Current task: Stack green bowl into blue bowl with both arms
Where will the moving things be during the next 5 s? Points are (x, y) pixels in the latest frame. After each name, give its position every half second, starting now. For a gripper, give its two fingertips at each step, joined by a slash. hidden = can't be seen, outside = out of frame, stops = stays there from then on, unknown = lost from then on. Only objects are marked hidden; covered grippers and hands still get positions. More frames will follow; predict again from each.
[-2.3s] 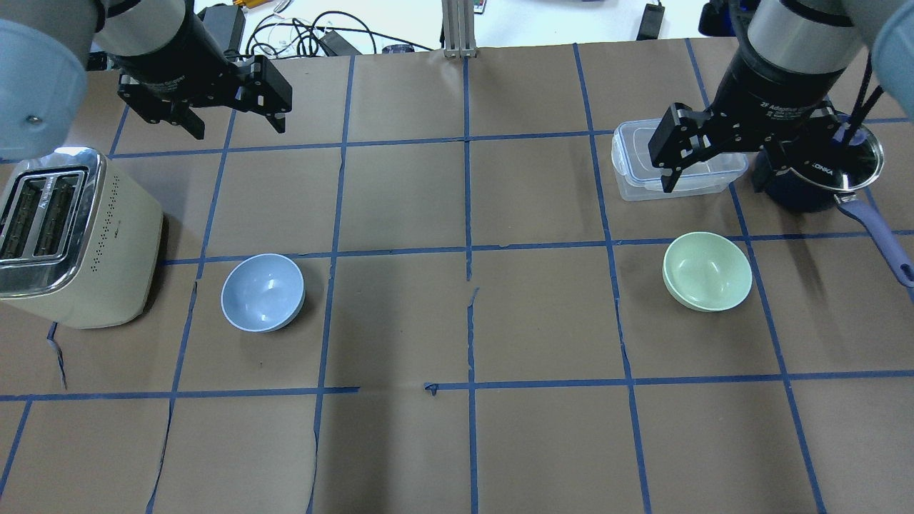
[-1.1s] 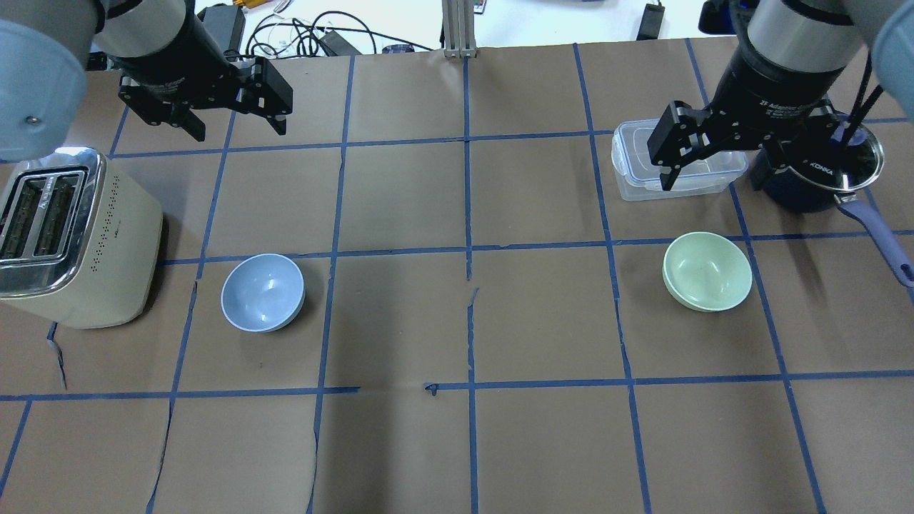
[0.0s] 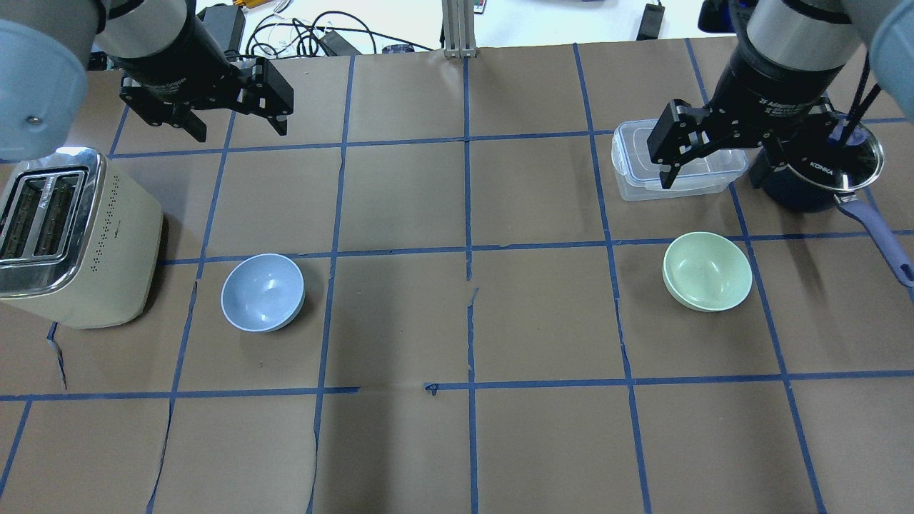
robot's left gripper: (202, 136)/(278, 131) (202, 136)/(278, 131) (202, 136)/(278, 131) (201, 138)/(277, 133) (201, 139)/(277, 134) (201, 140)/(277, 135) (201, 140)/(278, 135) (201, 140)/(277, 135) (201, 140)/(277, 136) (200, 142)/(276, 137) (141, 206)/(210, 204)

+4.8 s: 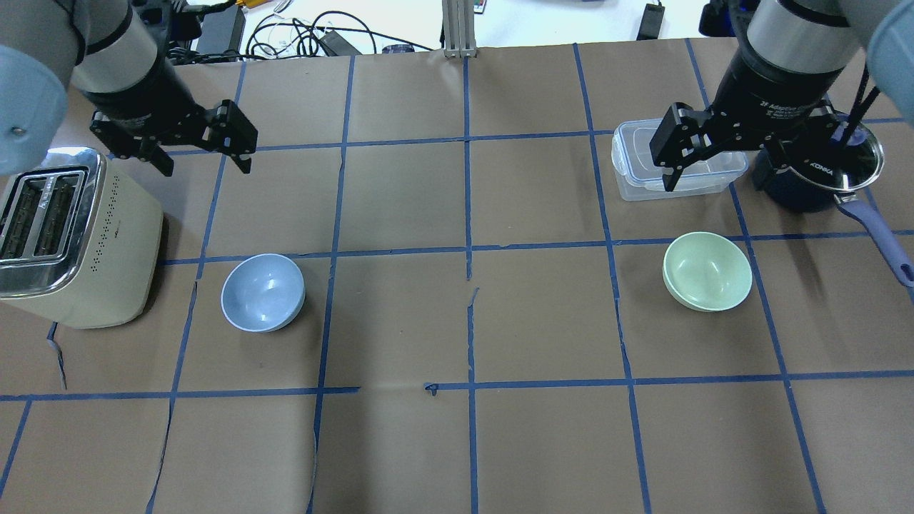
blue bowl: (263, 293) (263, 293) (263, 292) (287, 280) (311, 267) (348, 254) (442, 241) (464, 254) stops
green bowl: (707, 271) (707, 271) (707, 271) (707, 271) (707, 271) (705, 271) (694, 271) (694, 259) (696, 231) (655, 210) (572, 200)
robot's left gripper: (168, 172)/(242, 170) (151, 244)/(210, 240) (198, 277)/(248, 272) (227, 299)/(248, 296) (255, 290)/(258, 289) (321, 267)/(323, 267) (407, 261)/(410, 260) (434, 274)/(436, 273) (429, 276)/(443, 270) (376, 240)/(423, 221) (254, 174)/(314, 173)
robot's right gripper: (669, 185)/(750, 185) (727, 183)/(806, 183) (769, 197)/(839, 204) (735, 232)/(794, 232) (705, 252)/(758, 254) (698, 268)/(745, 270) (713, 273)/(728, 274) (726, 265)/(729, 265) (740, 233)/(743, 233) (705, 215)/(708, 215) (612, 206)/(615, 207)

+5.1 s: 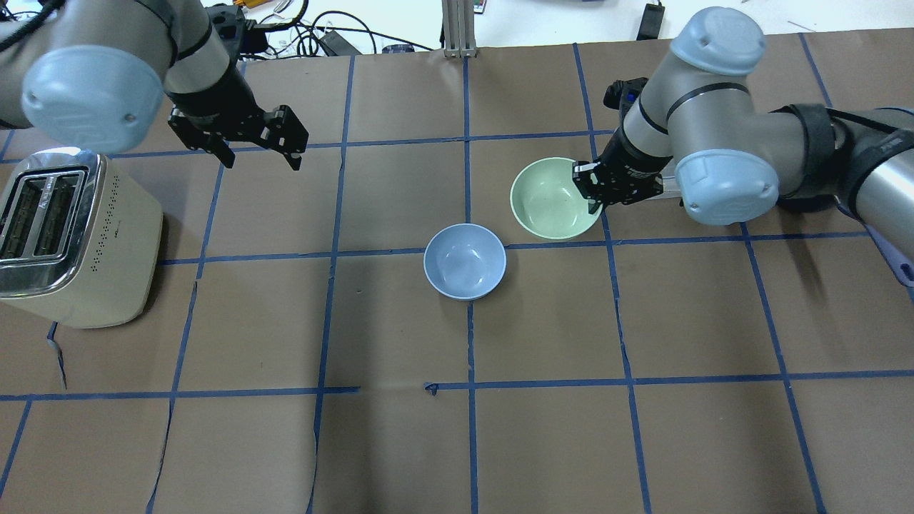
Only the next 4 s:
green bowl: (556, 198) (488, 224) (461, 243) (460, 252) stops
robot's left gripper: (235, 165)/(298, 166) (194, 138)/(267, 142) (212, 146)/(283, 145) stops
robot's right gripper: (596, 208)/(599, 209) (521, 235)/(524, 235) (496, 252)/(499, 252) (484, 250)/(506, 255) (493, 220)/(545, 233) (566, 181)/(625, 193) (616, 155)/(686, 167) (629, 143)/(706, 153) (638, 162)/(717, 166)

